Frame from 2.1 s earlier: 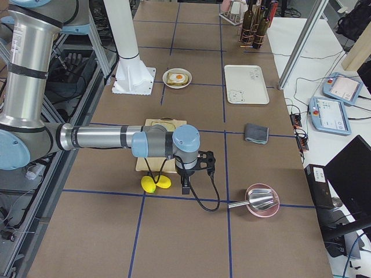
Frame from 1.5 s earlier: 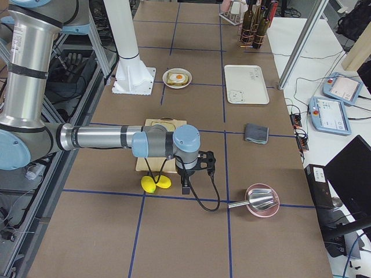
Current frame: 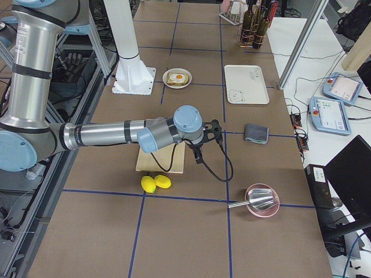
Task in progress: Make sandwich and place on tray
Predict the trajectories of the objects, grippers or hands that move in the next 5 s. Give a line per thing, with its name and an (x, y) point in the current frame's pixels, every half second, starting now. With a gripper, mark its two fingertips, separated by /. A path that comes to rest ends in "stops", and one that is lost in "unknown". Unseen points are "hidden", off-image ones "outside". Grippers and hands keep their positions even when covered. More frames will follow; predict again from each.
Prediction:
plain bread slice: (163, 130) (163, 130) (163, 130) (163, 130) (163, 130) (163, 130) (163, 130) (163, 129) (162, 127) (165, 123) (169, 109)
robot's right gripper: (195, 142)/(199, 161) (196, 124)/(198, 141) (186, 119)/(187, 135) (171, 126)/(171, 140) (164, 131)/(164, 142) (162, 133)/(162, 141) (162, 134)/(162, 139) (162, 136)/(162, 137) (161, 132)/(161, 133) (164, 124)/(164, 124) (171, 112)/(171, 112)

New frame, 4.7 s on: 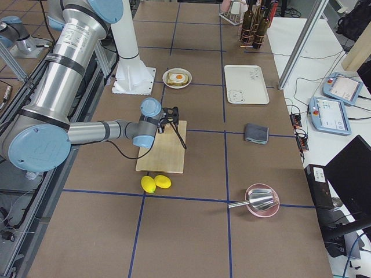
plain bread slice: (165, 122) (171, 103) (177, 84) (179, 72) (177, 69) (177, 71) (177, 73) stops
robot's left gripper: outside/(202, 1) outside/(202, 1) outside/(202, 1) outside/(202, 1) outside/(202, 1) outside/(202, 1) outside/(202, 1) outside/(202, 1) outside/(206, 0) outside outside/(212, 1)
robot's right gripper: (166, 120)/(166, 121) (174, 107)/(174, 108) (182, 88)/(182, 89) (179, 71)/(179, 72) (175, 70)/(175, 70) (176, 74)/(176, 74) (178, 76)/(178, 78) (180, 73)/(180, 84) (191, 83)/(193, 95) (199, 105)/(204, 117) (193, 135)/(200, 150)

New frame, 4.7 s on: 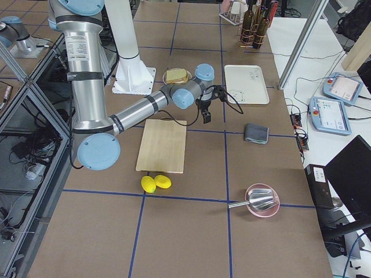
robot's left gripper: outside (216, 1)/(212, 5) (211, 18)/(208, 21) (205, 33)/(202, 35) (195, 50)/(194, 52) (186, 63)/(186, 66) (183, 67)/(183, 69) (179, 69)/(179, 71) stops
robot's right gripper: (199, 113)/(205, 126) (189, 144)/(194, 160) (179, 162)/(184, 180) (178, 167)/(181, 186) (178, 169)/(181, 190) stops

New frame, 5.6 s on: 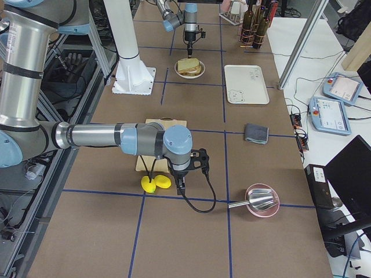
plain bread slice: (188, 64) (208, 64) (226, 70) (234, 72) (241, 73) (245, 74) (245, 78) stops
round white plate: (190, 68) (209, 68) (228, 73) (236, 74) (242, 75) (246, 77) (246, 80) stops
bread slice with fried egg: (190, 69) (209, 68) (228, 73) (236, 75) (242, 76) (246, 77) (246, 80) stops
robot's left gripper: (190, 62)/(190, 62) (206, 60)/(206, 60) (225, 65)/(225, 65) (239, 66)/(239, 66) (243, 66)/(243, 67) (243, 68)/(244, 68) (243, 67)/(244, 68) (244, 63)/(247, 67) (243, 52)/(244, 57) (236, 33)/(235, 38) (233, 14)/(230, 20)

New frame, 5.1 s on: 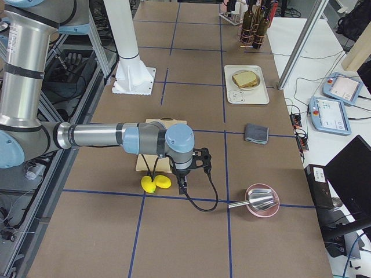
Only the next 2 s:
robot's left gripper: (232, 12)/(229, 18) (224, 2)/(221, 8) (211, 1)/(209, 5) outside/(203, 0) outside

